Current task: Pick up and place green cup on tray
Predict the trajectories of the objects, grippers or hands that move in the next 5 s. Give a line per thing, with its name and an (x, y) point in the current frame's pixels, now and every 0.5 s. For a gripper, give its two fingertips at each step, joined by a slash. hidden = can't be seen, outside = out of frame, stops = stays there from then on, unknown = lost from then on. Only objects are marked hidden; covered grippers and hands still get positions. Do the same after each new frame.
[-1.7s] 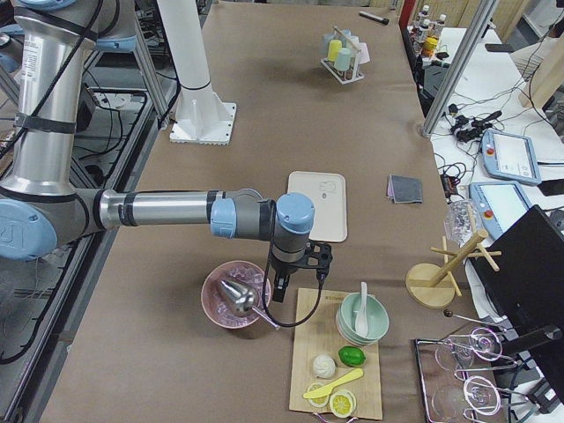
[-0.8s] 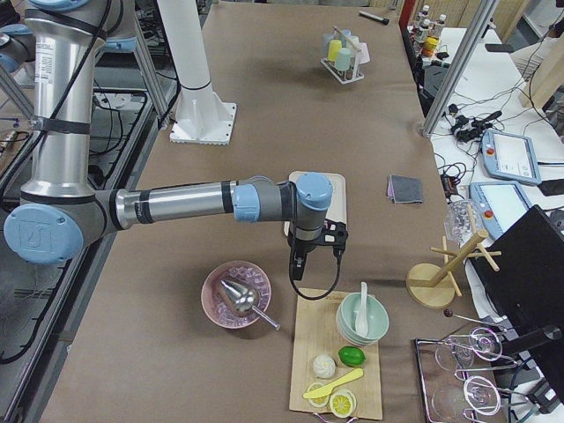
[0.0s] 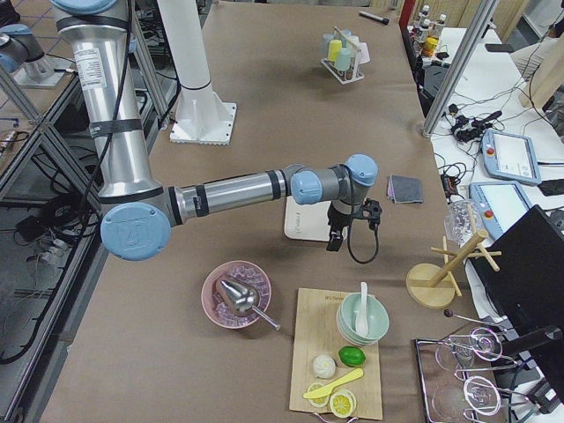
cream rectangular tray: (316, 206) (316, 206) (316, 206) (316, 206) (316, 206) (316, 206) (316, 207) (316, 207) (319, 205) (321, 203) (324, 198)
robot's left gripper: outside outside outside/(340, 7) (350, 21)/(332, 29) (347, 38)/(329, 42) (349, 47)/(335, 44) (345, 60)/(333, 53) (343, 62)/(331, 54) stops
robot's right gripper: (329, 227)/(329, 251) (335, 227)/(335, 249) (328, 226)/(329, 247) (323, 232)/(323, 248) (320, 236)/(320, 248) (318, 237)/(318, 247) (317, 240)/(317, 245) (317, 243)/(317, 245) (319, 240)/(319, 242) (324, 234)/(324, 235) (328, 227)/(328, 228)

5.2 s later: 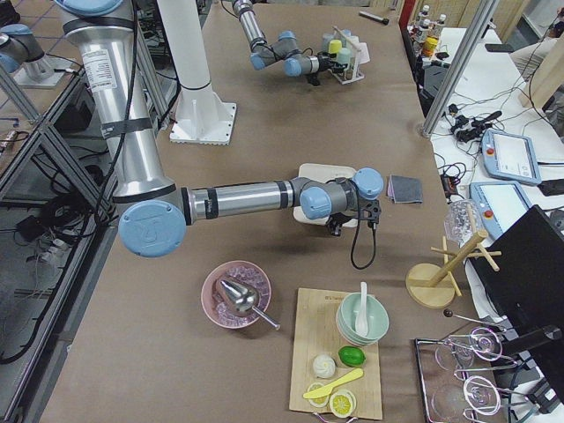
cream rectangular tray: (326, 195) (327, 172) (329, 149) (323, 130) (311, 115) (306, 115) (302, 116) stops
green cup: (343, 59) (343, 58) (344, 58) (348, 49) (354, 32) (357, 25) (353, 31) (335, 56) (317, 81) (311, 90) (307, 96)
robot's left gripper: (347, 64)/(336, 55) (349, 61)/(339, 52) (351, 61)/(340, 52) (351, 58)/(343, 51) (359, 36)/(351, 31) (367, 19)/(358, 18) (364, 38)/(356, 45) (348, 72)/(338, 82) (326, 87)/(313, 94) (311, 99)/(297, 103) (307, 105)/(293, 107)
robot's right gripper: (329, 222)/(329, 223) (338, 197)/(338, 198) (333, 169)/(333, 170) (322, 152)/(322, 153) (311, 140)/(311, 141) (302, 138)/(302, 139) (301, 138)/(301, 139) (307, 137)/(306, 147) (319, 144)/(319, 162) (316, 171)/(320, 191) (313, 202)/(319, 224)

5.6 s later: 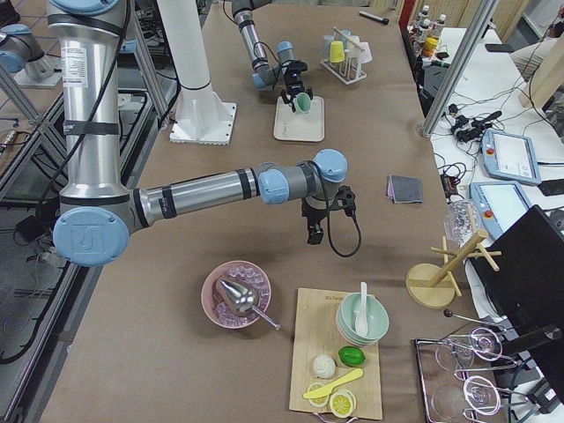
green cup: (302, 103) (301, 106) (300, 108) (299, 110) (299, 113) stops
robot's left gripper: (308, 110)/(295, 112) (305, 114)/(292, 115) (305, 115)/(292, 117) (305, 116)/(292, 117) (307, 115)/(290, 117) (310, 109)/(291, 112) (332, 90)/(314, 95) (366, 64)/(351, 72) (352, 20)/(344, 25) outside/(341, 2) outside/(327, 2)
robot's right gripper: (304, 218)/(310, 243) (289, 238)/(293, 265) (281, 254)/(281, 283) (278, 268)/(275, 298) (277, 276)/(272, 307) (278, 276)/(273, 307) (282, 274)/(277, 305) (287, 271)/(283, 302) stops

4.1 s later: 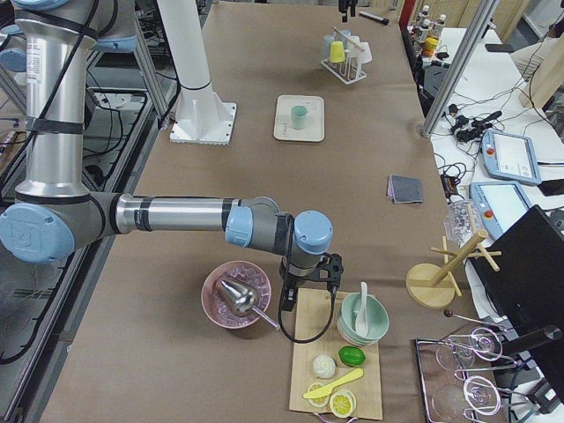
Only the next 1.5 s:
robot's left gripper: (350, 13)/(344, 19) outside/(339, 2) outside/(324, 2) outside/(322, 2)

